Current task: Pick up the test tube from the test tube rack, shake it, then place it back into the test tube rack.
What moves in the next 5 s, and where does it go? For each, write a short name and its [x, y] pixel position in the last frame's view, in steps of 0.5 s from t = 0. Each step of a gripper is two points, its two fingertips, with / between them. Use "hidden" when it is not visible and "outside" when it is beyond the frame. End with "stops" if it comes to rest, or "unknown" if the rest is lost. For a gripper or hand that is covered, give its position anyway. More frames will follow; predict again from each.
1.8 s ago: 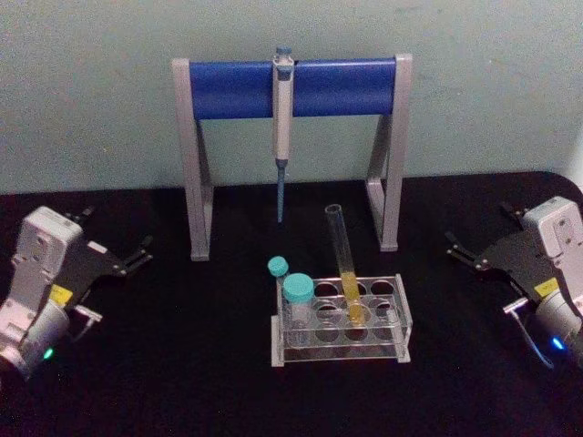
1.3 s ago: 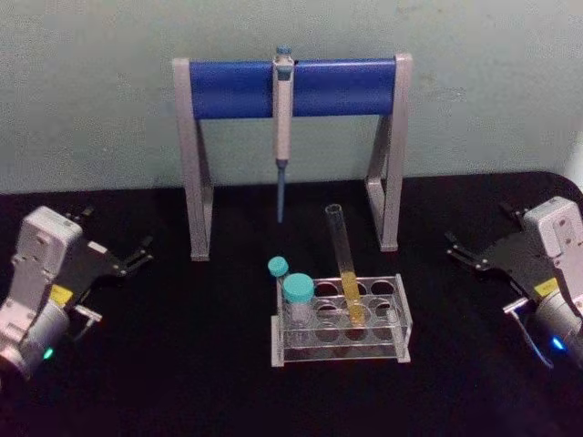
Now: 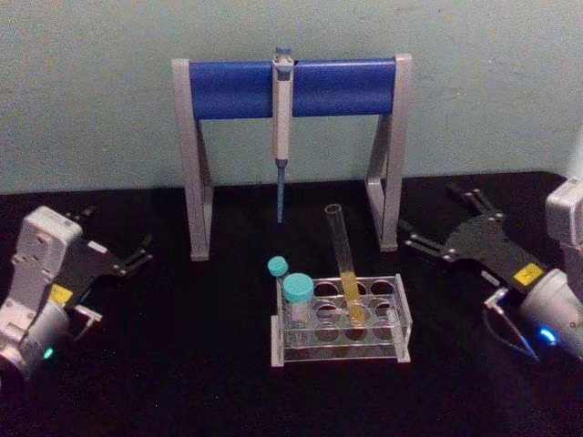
glass test tube with yellow liquid: [345, 267] [345, 267] [345, 267] [345, 267] [345, 267] [345, 267] [345, 267] [346, 266] [347, 264] [355, 249] [366, 226]
robot's right gripper: [405, 220]/[453, 185] [345, 232]/[385, 193] [323, 245]/[359, 206] [318, 248]/[354, 211] [318, 248]/[354, 211] [319, 248]/[354, 211] [324, 240]/[347, 216] [333, 233]/[341, 224] [333, 233]/[341, 225] [341, 218]/[350, 209] [360, 181]/[370, 171]

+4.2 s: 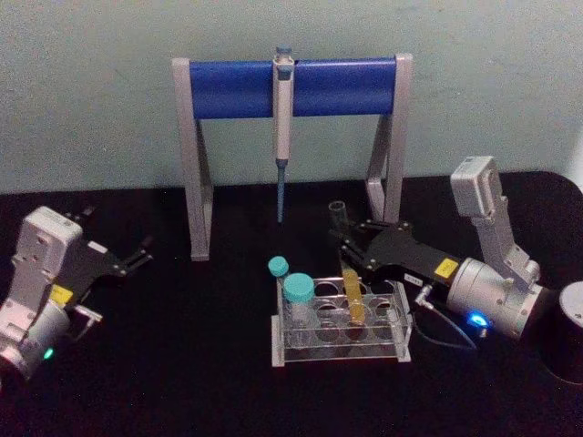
glass test tube with yellow liquid: [348, 263] [359, 240] [371, 216] [382, 198] [393, 202] [405, 205] [406, 205] [374, 198] [382, 220] [408, 216] [393, 193]
robot's right gripper: [335, 230]/[344, 222] [348, 203]/[357, 194] [371, 172]/[381, 163] [375, 166]/[386, 157] [361, 182]/[370, 173] [397, 202]/[406, 192] [395, 169]/[407, 159] [365, 160]/[374, 151] [378, 189]/[386, 180] [405, 182]/[414, 173] [377, 153]/[386, 145]

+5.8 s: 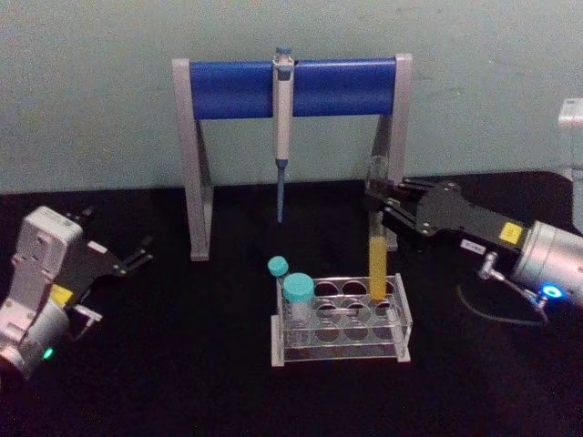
glass test tube with yellow liquid: [378, 228] [372, 211] [366, 194] [361, 211] [368, 220] [362, 228] [357, 232] [354, 238] [351, 247] [349, 255] [348, 261]
robot's right gripper: [370, 191]/[377, 181] [393, 175]/[402, 166] [358, 160]/[366, 151] [359, 177]/[366, 167] [367, 185]/[373, 175] [357, 194]/[364, 185] [352, 199]/[359, 189] [348, 205]/[355, 195] [342, 215]/[349, 205] [340, 223]/[347, 214] [338, 230]/[344, 220]

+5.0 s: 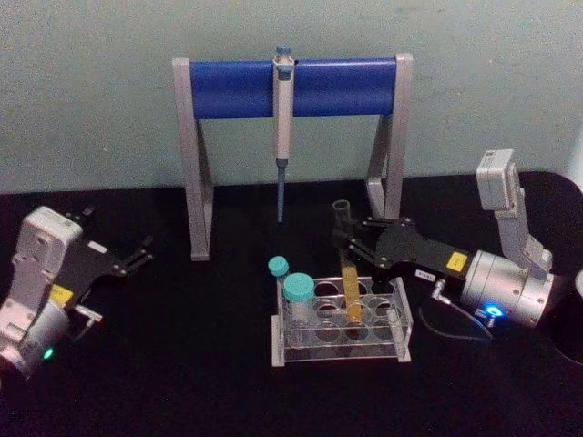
robot's right gripper: [338, 230]/[344, 220] [336, 232]/[343, 223] [336, 235]/[342, 226] [335, 237]/[342, 227] [335, 236]/[342, 227] [332, 238]/[343, 223] [325, 247]/[349, 214] [324, 251]/[351, 212] [324, 250]/[352, 211] [338, 221]/[371, 181] [396, 195]/[444, 166]

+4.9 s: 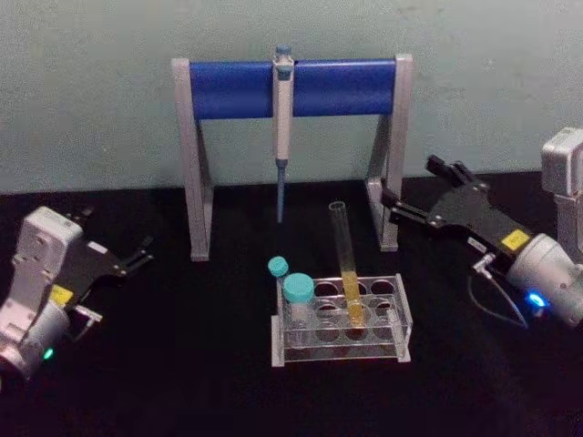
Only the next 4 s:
robot's right gripper: [388, 190]/[434, 159] [413, 234]/[462, 214] [413, 245]/[462, 226] stops

